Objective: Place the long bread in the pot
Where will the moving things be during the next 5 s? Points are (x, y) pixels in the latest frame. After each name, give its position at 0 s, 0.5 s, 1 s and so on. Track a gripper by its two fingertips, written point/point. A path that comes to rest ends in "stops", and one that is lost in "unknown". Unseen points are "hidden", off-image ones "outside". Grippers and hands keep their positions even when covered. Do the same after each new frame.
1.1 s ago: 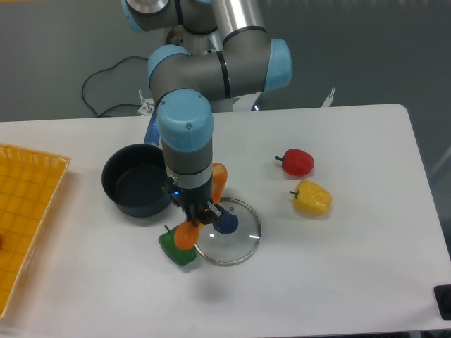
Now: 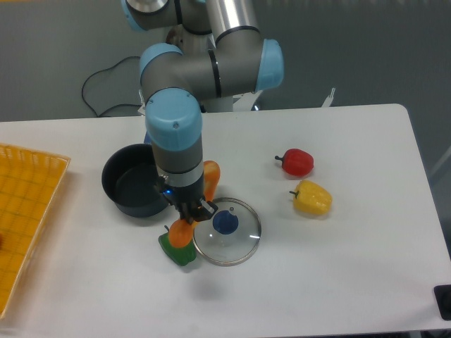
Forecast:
long orange bread: (195, 204) (173, 200) (151, 196) (128, 193) (129, 184) (129, 175) (125, 177) (121, 184) (120, 189) (120, 192) (121, 193)
gripper: (192, 218)/(190, 218) (169, 215)/(168, 214) (138, 212)/(137, 211) (120, 207)/(119, 207) (122, 196)/(121, 195) (120, 194)/(118, 193) (120, 186)/(118, 185) (113, 203)/(111, 203) (113, 205)/(111, 204) (114, 207)/(110, 205) (117, 208)/(109, 204)

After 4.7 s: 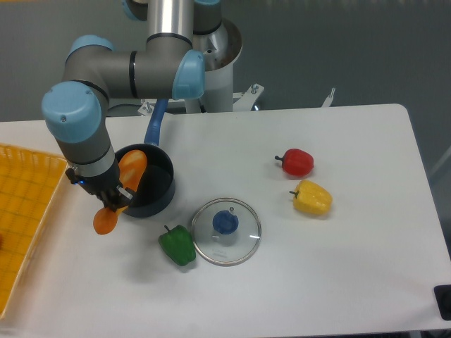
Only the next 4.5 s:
long orange bread: (120, 192) (121, 194) (121, 199) (121, 200) stops
gripper: (114, 207)/(110, 205) (117, 209)/(110, 205) (121, 210)/(107, 202) (123, 209)/(108, 201) (129, 211)/(97, 194) (133, 208)/(101, 190) (131, 209)/(98, 192) (125, 226)/(84, 213) (147, 241)/(101, 235) (189, 245)/(150, 229)

